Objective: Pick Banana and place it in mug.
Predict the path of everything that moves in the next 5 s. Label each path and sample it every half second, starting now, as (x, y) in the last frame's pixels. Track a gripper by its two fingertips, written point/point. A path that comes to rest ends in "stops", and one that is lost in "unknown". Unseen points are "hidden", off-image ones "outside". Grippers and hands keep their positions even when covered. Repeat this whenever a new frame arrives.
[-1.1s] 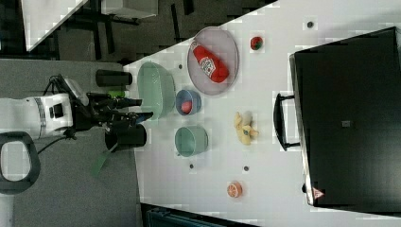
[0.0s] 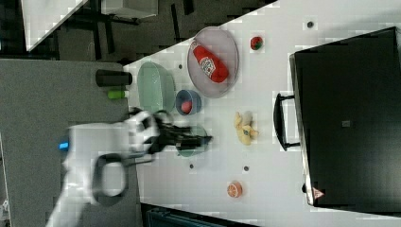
yellow peeled toy banana: (244, 129) (244, 129) (244, 129) (243, 128) (226, 132) (203, 137) (170, 143) (162, 144) (169, 142) (175, 139) (178, 136)
black robot gripper: (212, 138)/(202, 135) (241, 133)/(234, 130) (251, 131)/(245, 129) (253, 131)/(247, 129) (237, 136)/(231, 133) (214, 142)/(208, 139) (181, 148)/(176, 145) (172, 149)/(167, 146) (178, 147)/(174, 145) (183, 144)/(178, 142) (184, 139)/(180, 137)

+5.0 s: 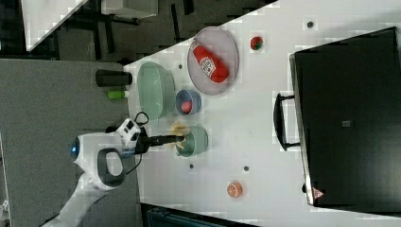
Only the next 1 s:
yellow peeled toy banana: (178, 135) (182, 137) (187, 139)
black robot gripper: (184, 139)/(180, 137) (174, 140)/(165, 135) (163, 142)/(151, 134)

